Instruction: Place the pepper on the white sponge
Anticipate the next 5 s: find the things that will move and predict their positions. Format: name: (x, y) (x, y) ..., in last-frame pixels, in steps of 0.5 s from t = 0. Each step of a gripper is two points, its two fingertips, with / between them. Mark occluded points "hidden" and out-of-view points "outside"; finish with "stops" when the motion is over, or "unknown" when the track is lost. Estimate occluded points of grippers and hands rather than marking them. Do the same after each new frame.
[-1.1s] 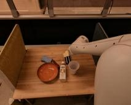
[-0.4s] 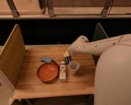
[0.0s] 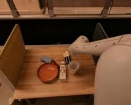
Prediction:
orange round plate: (48, 73) (48, 73) (48, 73) (48, 73) (48, 73) (48, 73) (48, 73) (48, 73) (47, 73) (45, 75) (44, 76)
robot's right gripper: (64, 57)/(75, 51) (64, 57)/(75, 51) (64, 57)/(75, 51) (55, 60)/(65, 53) (54, 61)/(63, 54) (54, 62)/(63, 55) (53, 63)/(62, 57) (55, 61)/(64, 55) (54, 65)/(63, 59) (51, 66)/(59, 59) (49, 67)/(58, 61)

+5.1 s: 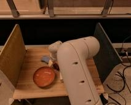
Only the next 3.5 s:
dark red pepper: (56, 66) (57, 65) (58, 62) (57, 57) hidden hidden hidden hidden
robot's right gripper: (50, 68)/(58, 61) (53, 66)/(57, 63) (56, 61)/(56, 61) (52, 55)/(53, 55) (48, 57)/(48, 57) (47, 59)/(49, 56) (45, 61)/(51, 54) (44, 62)/(51, 53)

